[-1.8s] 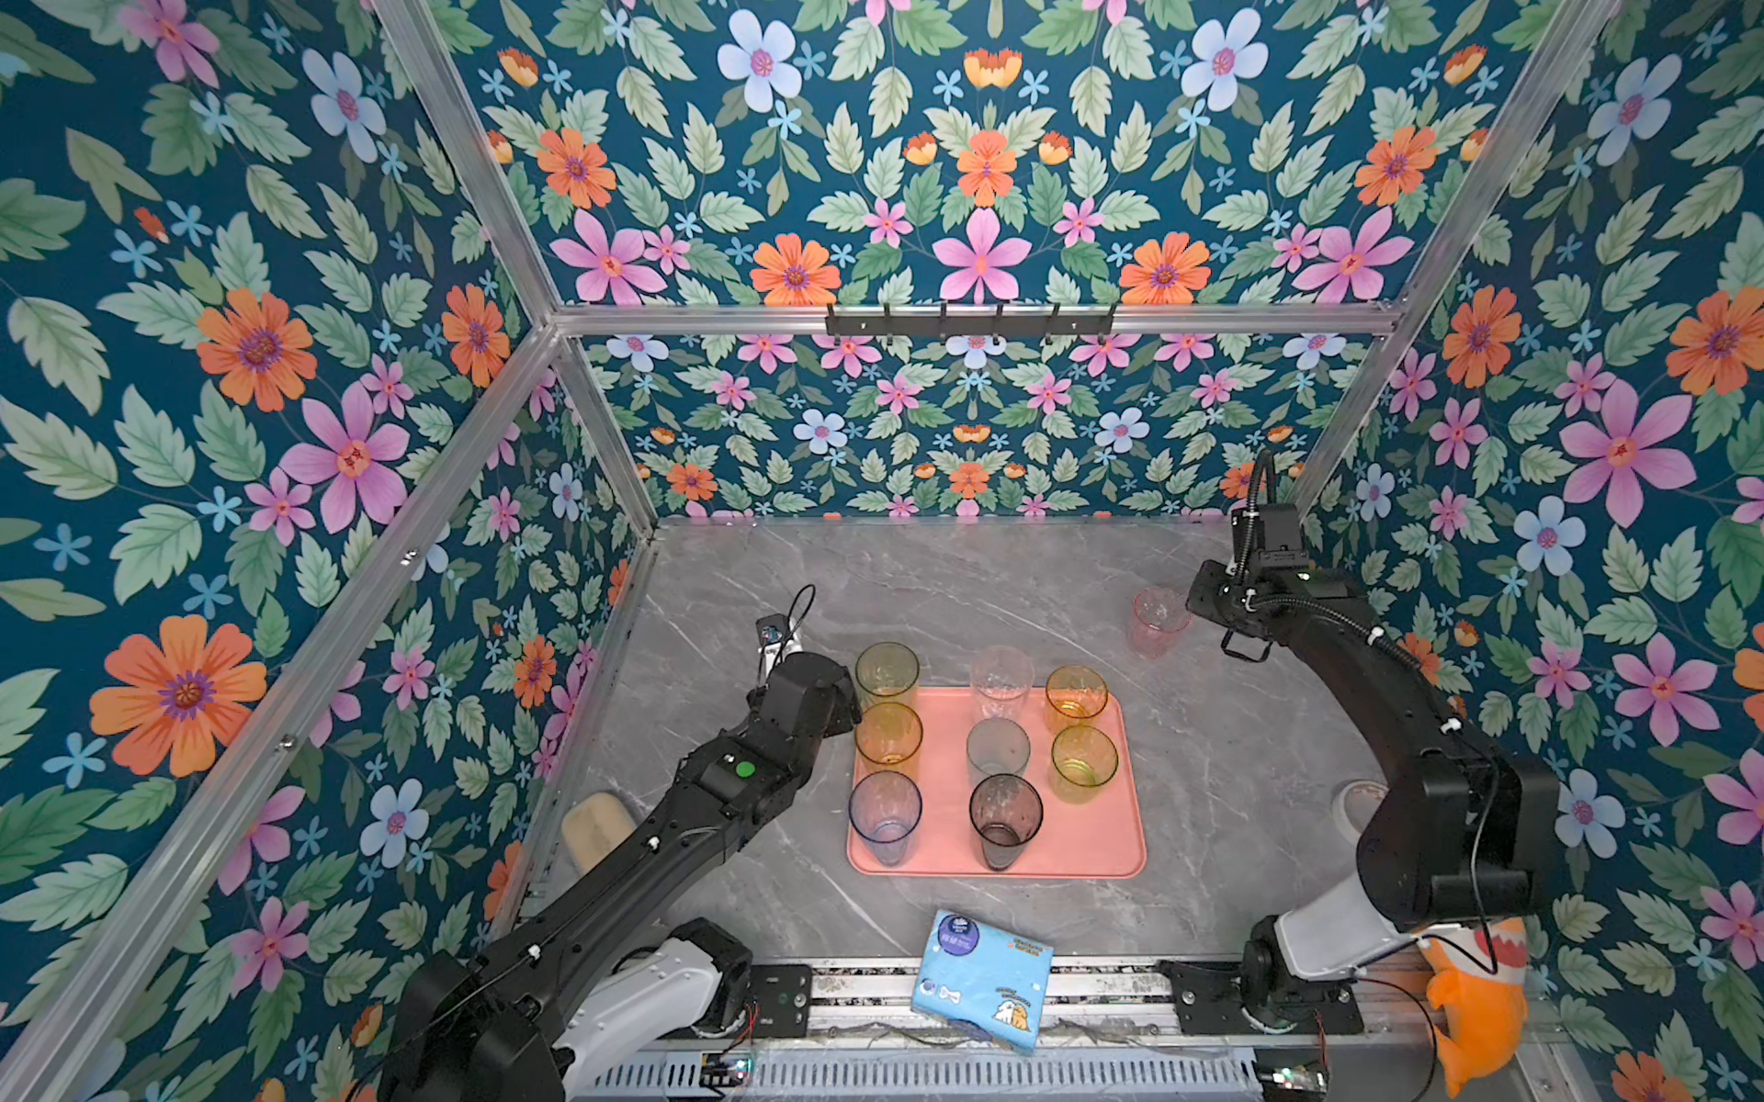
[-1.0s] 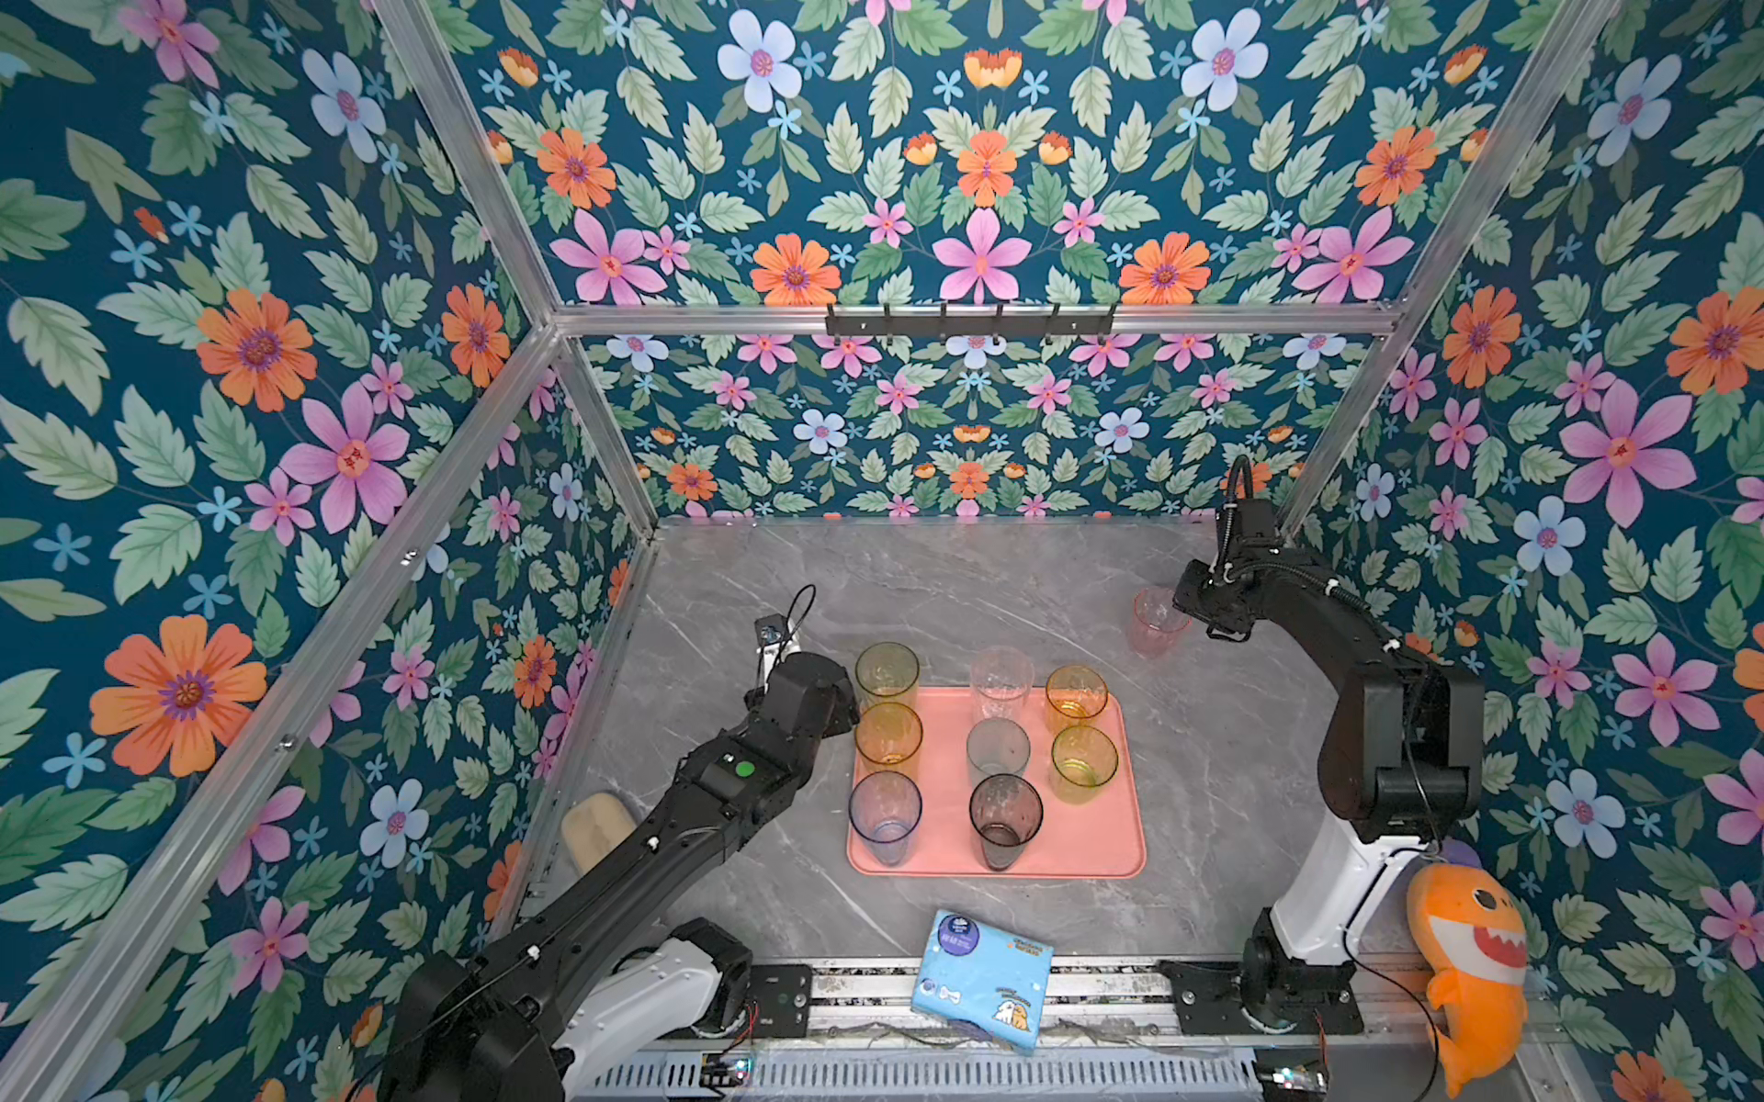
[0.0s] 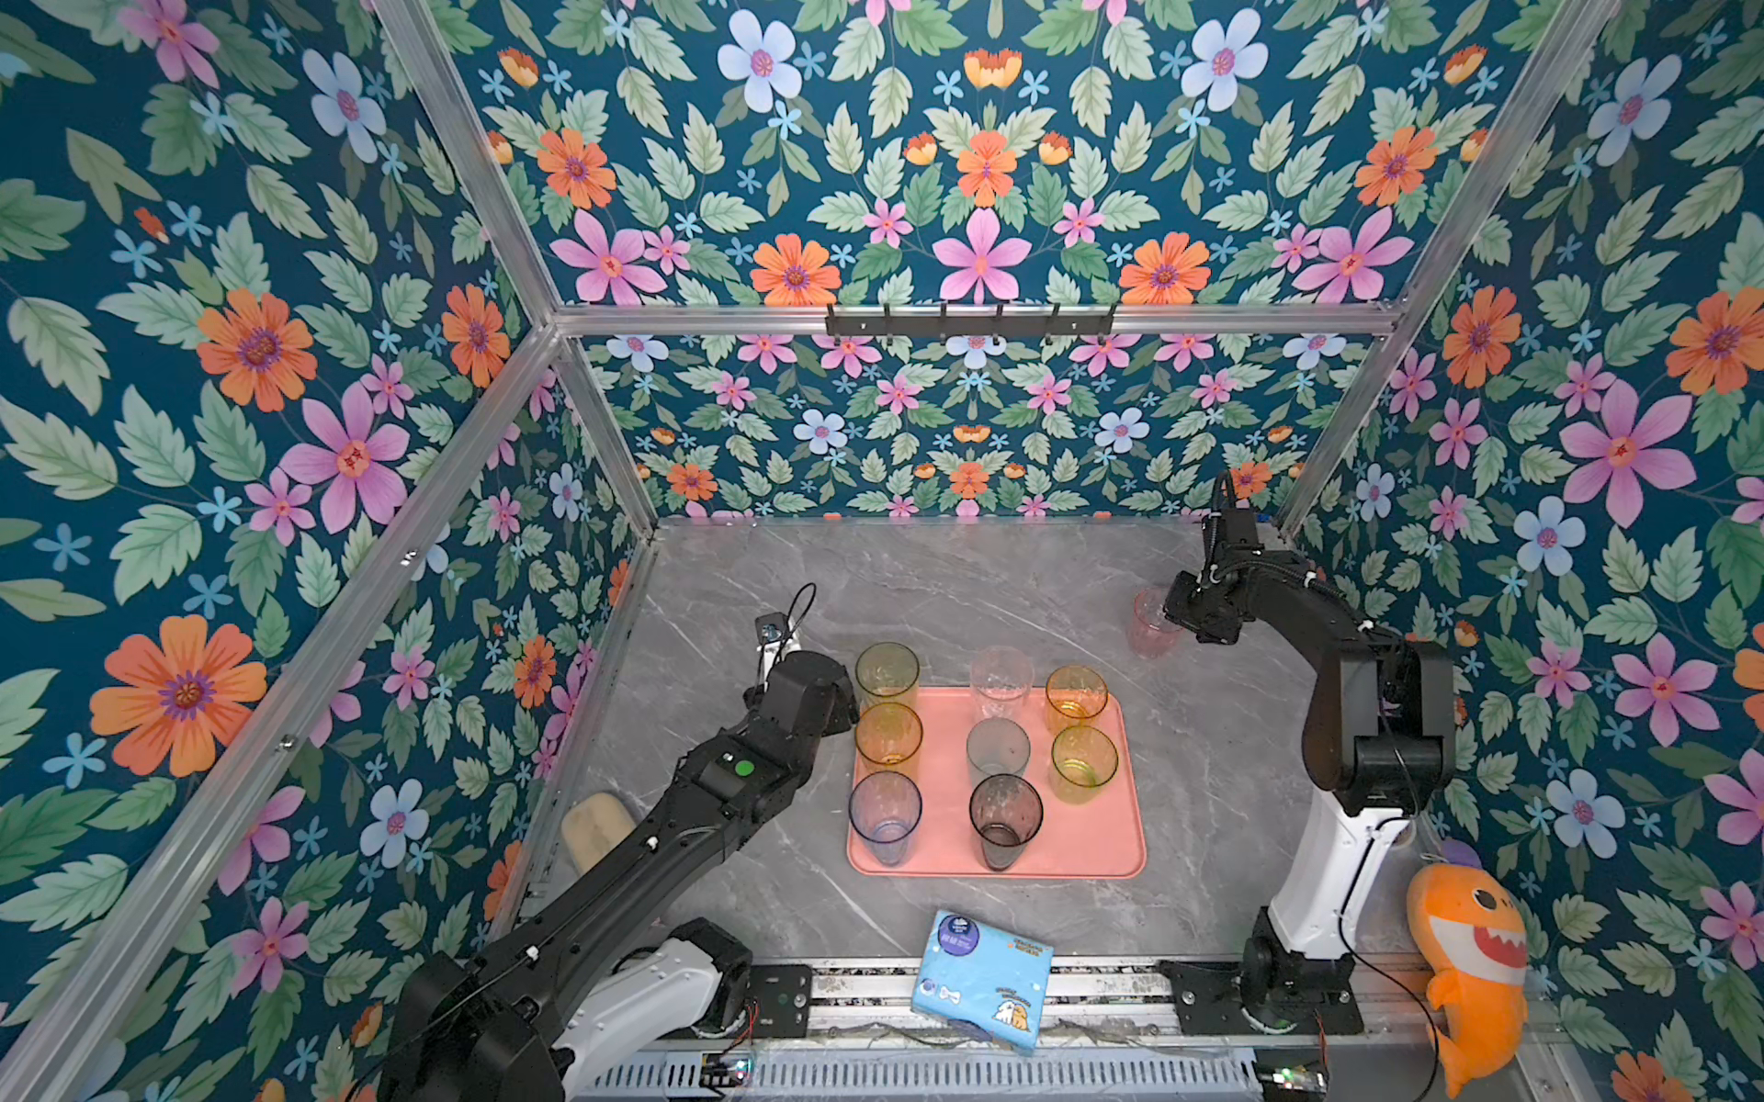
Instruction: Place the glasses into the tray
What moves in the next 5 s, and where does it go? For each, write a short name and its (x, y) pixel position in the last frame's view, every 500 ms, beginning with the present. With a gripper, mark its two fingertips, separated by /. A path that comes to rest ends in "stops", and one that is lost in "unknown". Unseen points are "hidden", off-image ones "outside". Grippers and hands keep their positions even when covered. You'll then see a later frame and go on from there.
pink translucent glass: (1155, 620) (1155, 620) (1156, 613) (1174, 590) (1171, 594) (1161, 617) (1143, 656) (1122, 702) (1119, 746) (1119, 789) (1115, 819)
right gripper: (1163, 614)/(1180, 603) (1161, 614)/(1180, 608) (1161, 613)/(1175, 610) (1175, 598)/(1186, 592) (1185, 605)/(1193, 594) (1183, 631)/(1191, 617) (1167, 668)/(1176, 656) (1144, 711)/(1155, 702) (1136, 751)/(1148, 745) (1130, 791)/(1144, 787) (1120, 818)/(1134, 815)

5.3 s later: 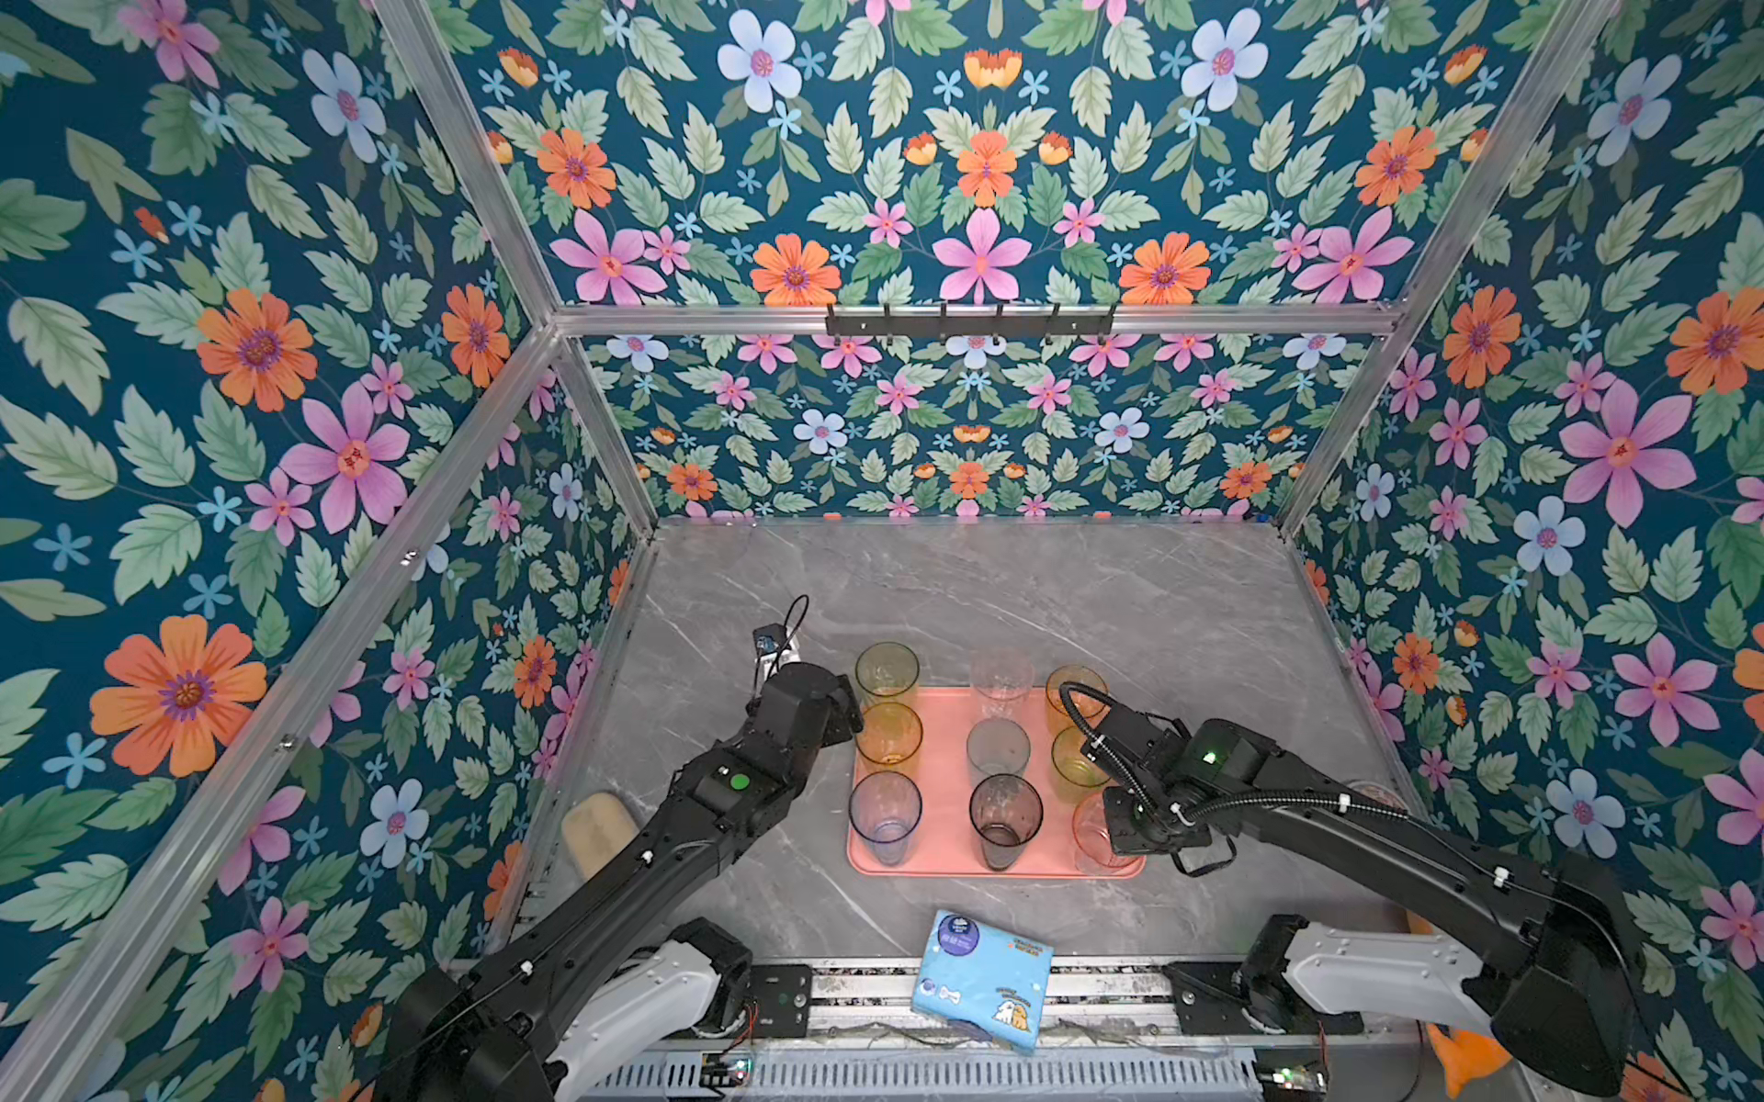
left gripper: (838, 700)/(863, 725) (838, 703)/(863, 725) (838, 703)/(863, 725) (838, 703)/(863, 725) (821, 690)/(856, 714) (803, 677)/(849, 703) (775, 658)/(841, 676) (717, 622)/(827, 598) (691, 633)/(782, 611) (667, 671)/(753, 644) (642, 708)/(725, 678)
right gripper: (1111, 824)/(1125, 821) (1097, 829)/(1111, 826) (1095, 831)/(1112, 825) (1094, 832)/(1113, 824) (1106, 812)/(1119, 792) (1120, 791)/(1125, 757) (1132, 764)/(1130, 719) (1139, 716)/(1134, 664) (1152, 685)/(1170, 638) (1171, 679)/(1223, 630) (1191, 672)/(1276, 623)

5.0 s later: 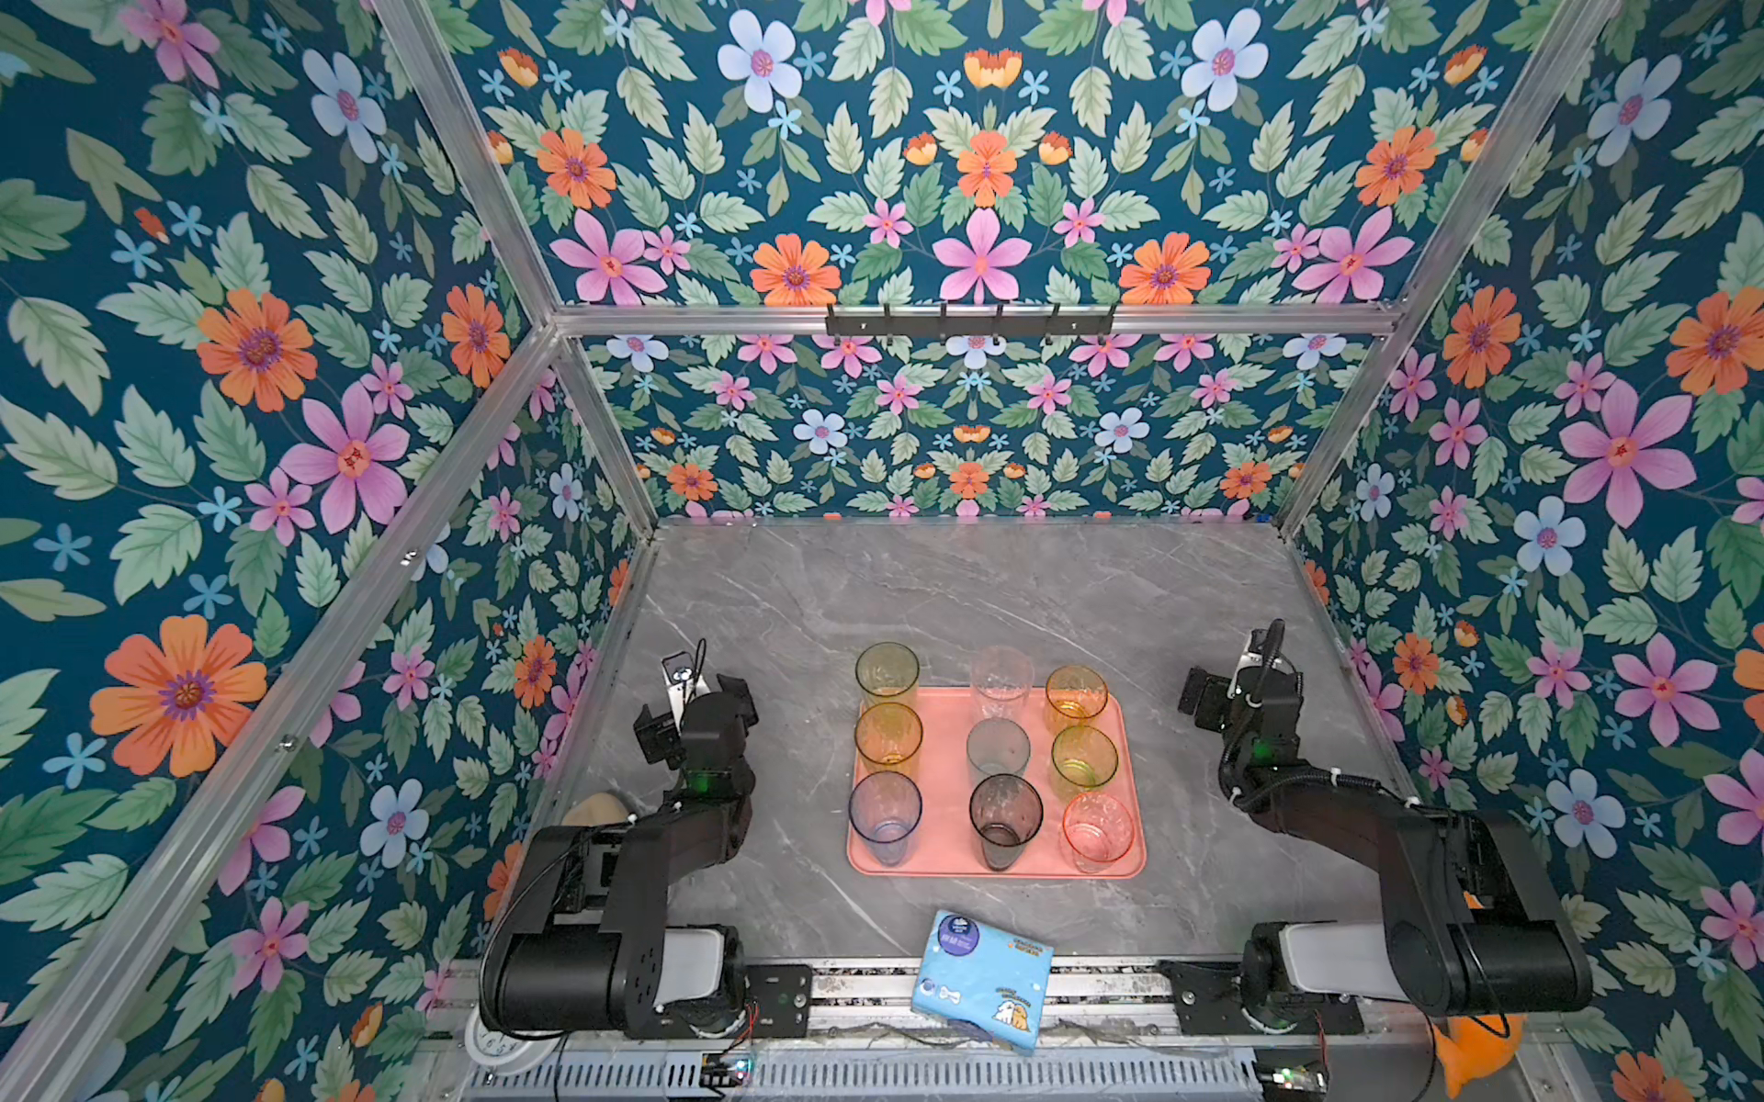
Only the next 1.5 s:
left gripper: (642, 708)/(725, 678) (656, 693)/(737, 667) (669, 680)/(749, 658) (678, 680)/(758, 658)

